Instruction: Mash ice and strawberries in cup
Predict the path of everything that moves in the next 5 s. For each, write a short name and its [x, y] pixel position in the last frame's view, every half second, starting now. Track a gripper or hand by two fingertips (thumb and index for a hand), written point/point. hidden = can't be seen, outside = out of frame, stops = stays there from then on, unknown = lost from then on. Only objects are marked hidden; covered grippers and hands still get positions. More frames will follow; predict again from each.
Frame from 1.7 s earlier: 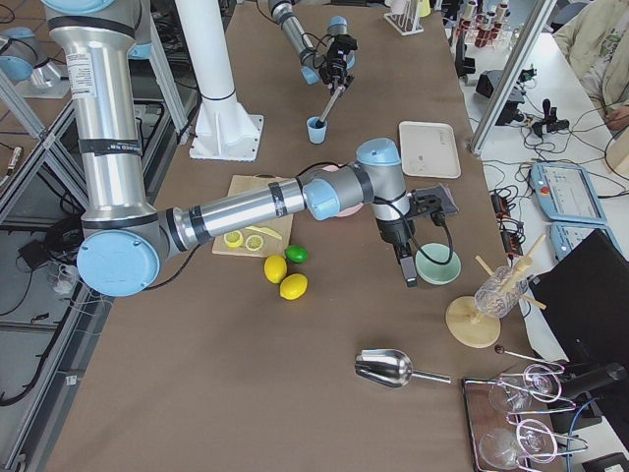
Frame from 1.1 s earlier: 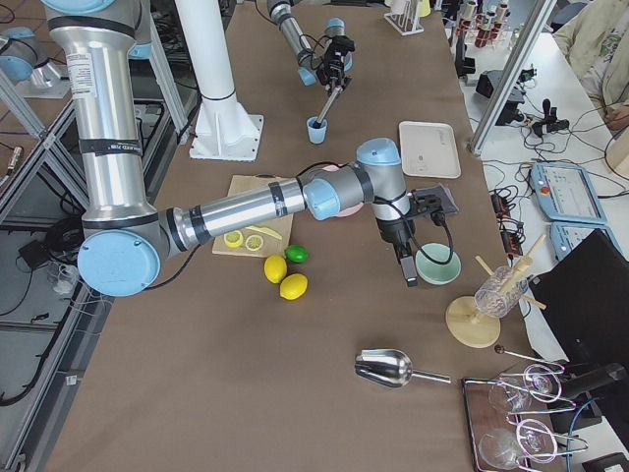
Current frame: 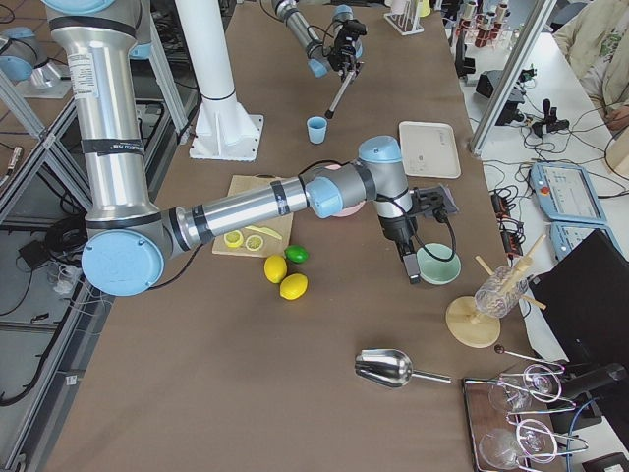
steel muddler with black tip: [340, 95] [336, 98] [332, 100] [330, 102] [329, 103] [330, 105] [330, 106] [332, 103] [347, 81] [368, 52] [389, 22]
robot's left gripper: [347, 85]/[340, 84] [343, 88]/[336, 86] [339, 91]/[332, 89] [337, 93]/[331, 91] [335, 97]/[329, 95] [334, 101]/[327, 99] [337, 100]/[330, 98] [338, 97]/[331, 95] [356, 75]/[350, 73] [391, 47]/[386, 45] [402, 18]/[399, 18]
robot's right gripper: [408, 259]/[416, 282] [408, 259]/[416, 282] [407, 260]/[415, 283] [405, 261]/[413, 284] [405, 261]/[413, 284] [404, 263]/[412, 286] [403, 262]/[411, 285] [403, 261]/[410, 284] [403, 261]/[411, 284] [406, 250]/[415, 272] [411, 230]/[423, 250]

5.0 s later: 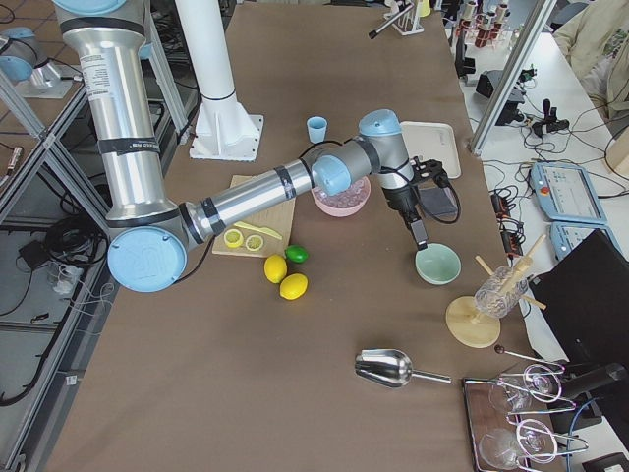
steel muddler with black tip: [390, 21] [377, 10] [368, 5] [367, 12] [366, 20] [362, 26] [357, 29] [354, 30] stops
robot's left gripper: [401, 17]/[399, 17] [388, 4]/[386, 4] outside [381, 5]/[381, 7] [376, 21]/[376, 24] [370, 28]/[369, 31] [365, 33]/[364, 36] [362, 33]/[361, 36] [361, 34]/[360, 37] [362, 30]/[360, 38] [369, 22]/[367, 32]
robot's right gripper: [411, 229]/[423, 249] [412, 215]/[426, 232] [411, 209]/[425, 225] stops

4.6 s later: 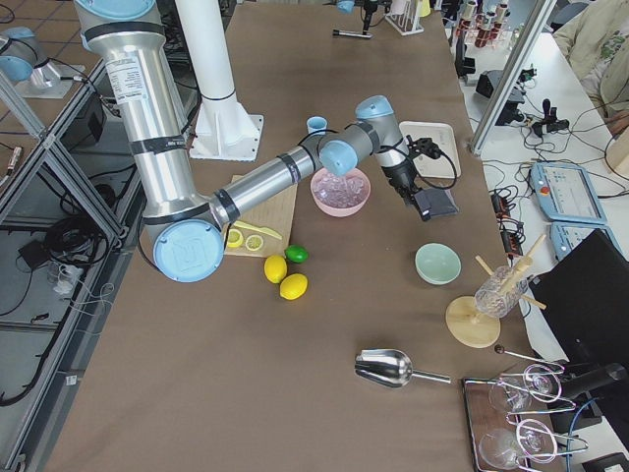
human hand: [608, 121]/[612, 131] [608, 121]/[612, 131] [608, 121]/[612, 131] [608, 121]/[612, 131] [607, 114]/[610, 124] [605, 95]/[602, 107] [602, 76]/[595, 90] [606, 61]/[596, 75] [622, 54]/[613, 69] outside outside
robot's left gripper: [363, 29]/[360, 38] [372, 20]/[370, 30] [392, 11]/[390, 20] [405, 2]/[403, 11] outside outside outside [390, 3]/[391, 11] outside/[393, 6] stops
robot's right gripper: [411, 207]/[427, 220] [413, 207]/[428, 223] [415, 221]/[425, 245] [412, 242]/[418, 271] [409, 263]/[416, 292] [408, 266]/[413, 297] [412, 264]/[416, 297] [411, 267]/[414, 300] [411, 256]/[414, 288] [412, 252]/[416, 283] [411, 250]/[416, 281]

